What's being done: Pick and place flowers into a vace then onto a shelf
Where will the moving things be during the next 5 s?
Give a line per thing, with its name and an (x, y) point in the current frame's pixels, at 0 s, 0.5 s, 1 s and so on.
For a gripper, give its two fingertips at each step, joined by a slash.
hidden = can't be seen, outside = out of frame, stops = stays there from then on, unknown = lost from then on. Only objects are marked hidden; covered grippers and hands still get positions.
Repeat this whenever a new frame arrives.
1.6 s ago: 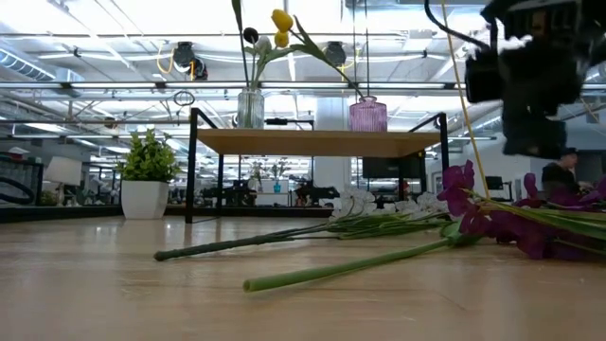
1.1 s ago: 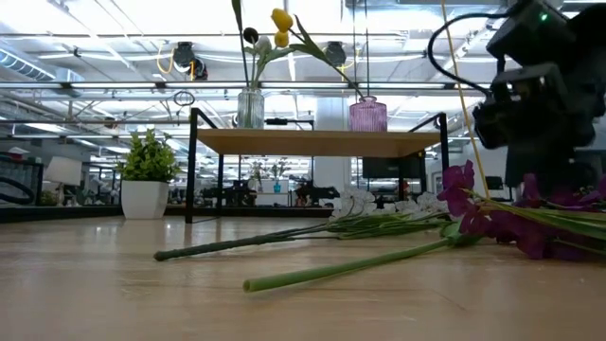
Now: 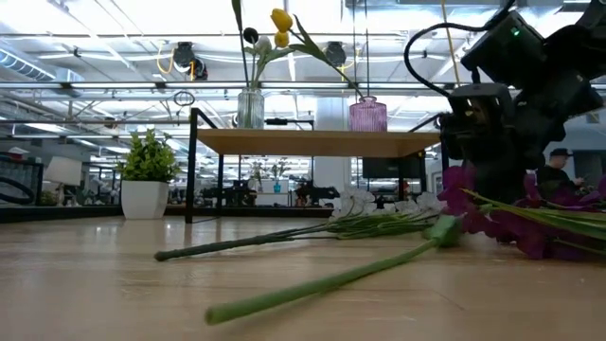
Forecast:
red tulip with green stem: (390, 258) (377, 134) (365, 9) (398, 4) (405, 4) (410, 8) (414, 12) (413, 10) (410, 12) (405, 25) (398, 38)
robot's right gripper: (452, 198)/(459, 208) (394, 1)/(394, 2) outside outside outside outside outside outside outside outside outside

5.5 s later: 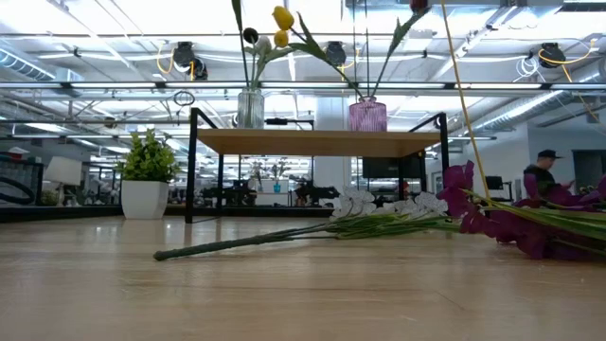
purple flower bunch: (544, 220) (544, 220) (544, 220) (539, 220) (527, 222) (514, 224) (509, 194) (491, 111) hidden hidden (367, 5)
robot's right gripper: outside outside outside/(587, 8) outside outside (550, 214)/(558, 232) (500, 135)/(500, 135) (477, 67)/(477, 67) outside outside outside

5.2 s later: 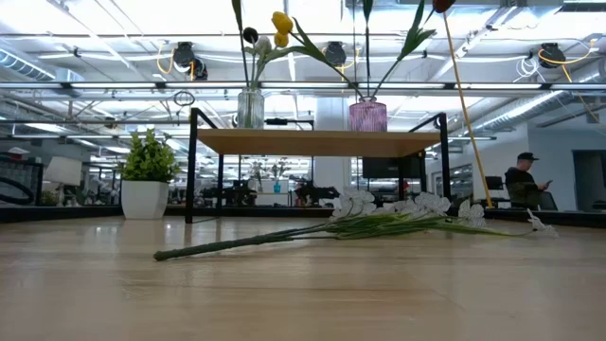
purple flower bunch: (367, 5) (362, 19) (361, 37) (361, 51) (360, 51) (360, 51) (360, 51) (360, 51) (359, 52) (354, 53) (349, 54)
white flower bunch: (362, 225) (362, 225) (362, 225) (362, 225) (362, 225) (362, 225) (362, 225) (366, 226) (390, 104) hidden hidden
robot's left gripper: outside outside outside outside outside outside (359, 59)/(390, 29) (335, 232)/(368, 229) (385, 131)/(386, 130) outside outside
robot's right gripper: outside outside outside (370, 6)/(376, 8) outside outside outside outside outside outside outside

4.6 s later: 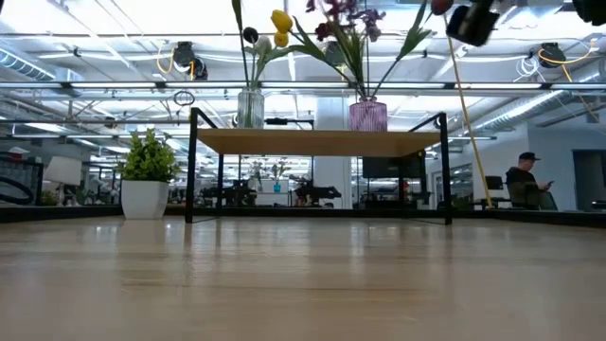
white flower bunch: hidden hidden hidden hidden hidden hidden (382, 9) (378, 18) (374, 36) (378, 35) (405, 33)
robot's right gripper: outside outside outside outside outside outside outside (376, 11)/(376, 11) (374, 28)/(380, 31) (374, 13)/(383, 19) outside

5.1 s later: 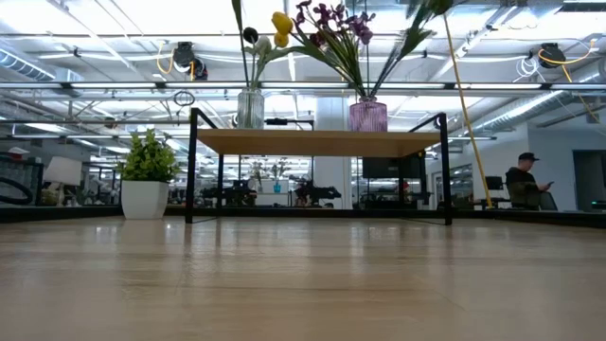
red tulip with green stem: (405, 52) (405, 52) (405, 52) (403, 52) (399, 51) (390, 51) stops
purple flower bunch: (345, 55) (345, 55) (346, 55) (343, 57) (340, 59) (335, 62) stops
white flower bunch: (411, 32) (403, 26) (395, 23) (388, 26) (379, 31) (372, 38) (374, 40) (376, 42) stops

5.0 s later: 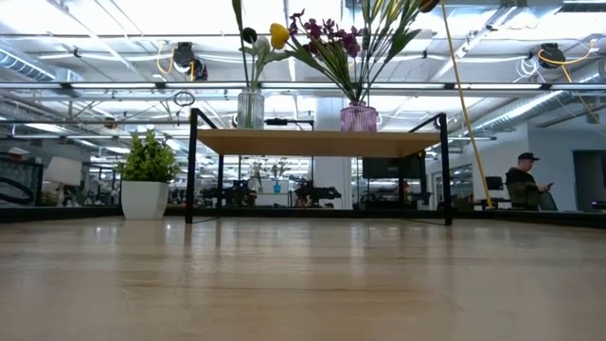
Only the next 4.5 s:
robot's left gripper: outside outside outside (131, 15)/(127, 10) (135, 25)/(131, 20) stops
robot's right gripper: outside outside outside outside/(514, 10) (539, 33)/(514, 53) stops

